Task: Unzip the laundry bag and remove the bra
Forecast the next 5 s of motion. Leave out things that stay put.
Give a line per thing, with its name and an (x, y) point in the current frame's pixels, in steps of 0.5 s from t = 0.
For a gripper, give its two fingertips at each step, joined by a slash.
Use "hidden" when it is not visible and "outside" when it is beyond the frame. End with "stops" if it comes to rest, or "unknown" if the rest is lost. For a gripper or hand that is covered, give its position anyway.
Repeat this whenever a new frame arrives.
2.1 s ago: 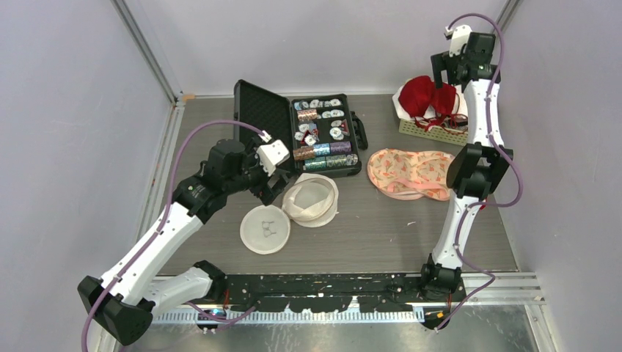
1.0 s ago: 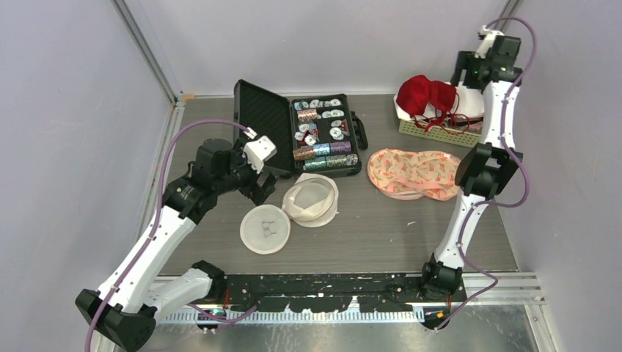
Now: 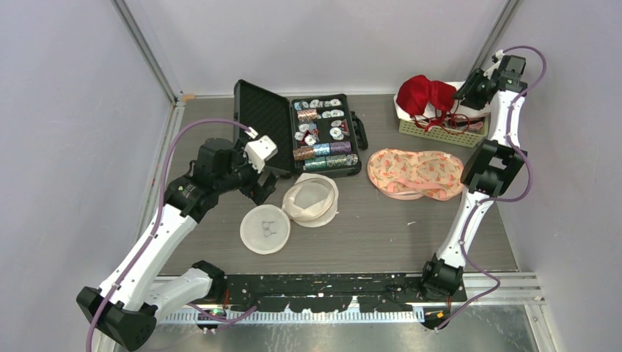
red bra: (429, 100) (429, 100) (429, 100) (433, 100) (438, 100) (445, 100) (452, 101) stops
robot's left gripper: (256, 165)/(276, 187) (256, 165)/(276, 187) (256, 165)/(276, 187) (256, 165)/(276, 187) (256, 165)/(276, 186) (257, 165)/(276, 187) (257, 165)/(277, 187) (255, 167)/(274, 188) (245, 196)/(255, 222) (245, 229)/(241, 253) (249, 240)/(241, 258)
robot's right gripper: (452, 98)/(460, 103) (449, 102)/(456, 107) (450, 100)/(451, 101) (463, 100)/(463, 100) (474, 100)/(474, 100) (487, 97)/(487, 97) (499, 97)/(500, 97) (488, 87)/(514, 97) (444, 64)/(476, 65) (378, 118)/(401, 114) (342, 159)/(361, 152)

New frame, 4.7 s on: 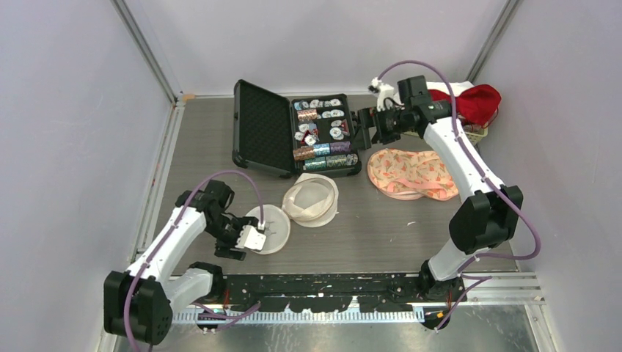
round white mesh laundry bag: (290, 214) (290, 214) (288, 216) (296, 210) (304, 211) (306, 211) (309, 209) (313, 206) (316, 203) (317, 204) (321, 199)
robot's left gripper: (248, 237)/(240, 258) (249, 245)/(242, 258) (248, 247)/(244, 253) (259, 235)/(258, 236) (277, 220)/(277, 221) (293, 208)/(293, 209) (297, 204)/(297, 205) (286, 195)/(290, 211) (292, 193)/(294, 202) (298, 194)/(298, 194) (306, 191)/(307, 192)
robot's right gripper: (351, 148)/(371, 142) (339, 165)/(356, 156) (341, 166)/(358, 155) (349, 174)/(364, 156) (337, 213)/(341, 189) (318, 223)/(319, 203) (316, 209)/(316, 209) (322, 206)/(322, 206) (328, 200)/(328, 200) (332, 200)/(337, 193) (340, 185)/(357, 177)

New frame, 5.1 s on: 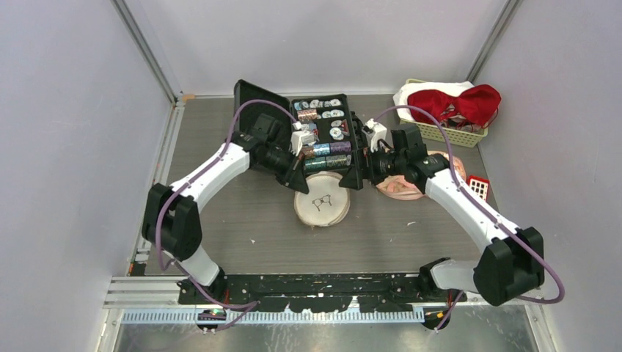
round white mesh laundry bag: (322, 199) (321, 198) (320, 197) (320, 197) (324, 206) (326, 207) (328, 207) (323, 219) stops
robot's left gripper: (308, 190)/(308, 191) (311, 187)/(312, 187) (309, 181)/(309, 181) (298, 177)/(307, 183) (296, 191)/(303, 209) (316, 206)/(318, 224) (323, 204)/(326, 221) (315, 217)/(319, 234) (305, 164)/(316, 190) (228, 140)/(255, 157) (199, 192)/(229, 203)
robot's right gripper: (340, 184)/(357, 177) (336, 186)/(350, 178) (336, 184)/(347, 177) (338, 187)/(338, 187) (343, 199)/(343, 199) (346, 201)/(346, 201) (345, 204)/(352, 203) (351, 196)/(371, 190) (363, 153)/(387, 144) (398, 132)/(425, 132) (402, 178)/(429, 177)

